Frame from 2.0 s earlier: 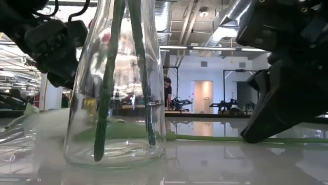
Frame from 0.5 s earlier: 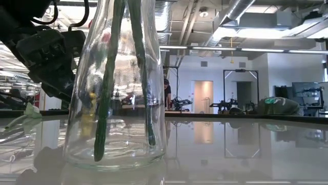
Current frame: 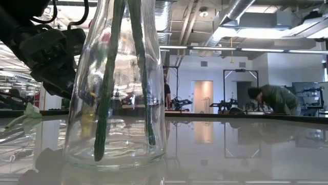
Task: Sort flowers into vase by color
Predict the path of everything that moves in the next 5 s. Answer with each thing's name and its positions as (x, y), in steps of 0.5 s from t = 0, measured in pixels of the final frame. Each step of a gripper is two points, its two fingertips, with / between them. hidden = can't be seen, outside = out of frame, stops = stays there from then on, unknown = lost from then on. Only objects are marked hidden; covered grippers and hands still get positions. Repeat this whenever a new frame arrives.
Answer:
robot's left gripper: (90, 106)/(91, 100) (113, 80)/(111, 70) (122, 64)/(120, 54) (122, 65)/(121, 54) (121, 67)/(119, 57) (118, 46)/(116, 35) outside outside outside outside outside

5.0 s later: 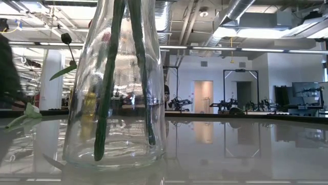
clear glass vase: (117, 87) (117, 87) (117, 87) (116, 87) (114, 87) (112, 86) (109, 85) (115, 85) stops
large white flower with long green stem: hidden hidden hidden hidden hidden hidden (102, 12) (107, 23) (108, 54) (117, 77) (117, 77)
robot's left gripper: outside outside outside outside outside outside outside outside outside outside (42, 62)/(18, 64)

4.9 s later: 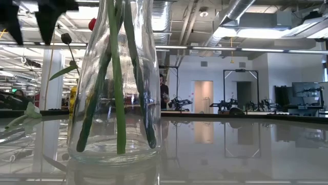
robot's left gripper: (47, 48)/(23, 49) (37, 104)/(9, 109) (28, 121)/outside (29, 112)/(28, 112) (98, 51)/(98, 51) (119, 13)/(119, 13) outside outside outside outside outside

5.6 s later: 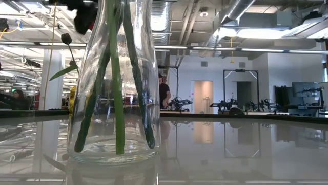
clear glass vase: (116, 85) (116, 85) (116, 85) (116, 85) (96, 83) (78, 81) (71, 80) stops
large white flower with long green stem: (116, 77) (116, 77) (116, 77) (116, 77) (96, 75) (74, 73) (65, 72) stops
white flower with pale green leaves: hidden hidden hidden hidden hidden hidden hidden hidden hidden (90, 19) (68, 63)
robot's left gripper: (116, 19)/(117, 8) (105, 33)/(102, 20) (109, 35)/(106, 23) (109, 36)/(106, 24) (109, 36)/(106, 24) (109, 36)/(106, 24) (109, 36)/(105, 24) (108, 36)/(104, 24) (108, 39)/(104, 28) (107, 38)/(102, 26) (105, 36)/(100, 24)

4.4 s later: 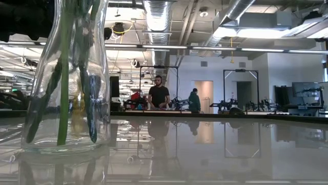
white flower with pale green leaves: (95, 10) (73, 54) (64, 72) stops
robot's left gripper: (106, 38)/(102, 26) (106, 37)/(102, 25) (106, 41)/(102, 29) (119, 23)/(116, 14) (91, 13)/(86, 1) (88, 41)/(87, 37) (89, 56)/(89, 56) (90, 67)/(91, 66) stops
robot's right gripper: outside outside outside outside (238, 6)/(233, 19) (247, 37)/(247, 37) (250, 64)/(250, 64) (257, 79)/(254, 80) stops

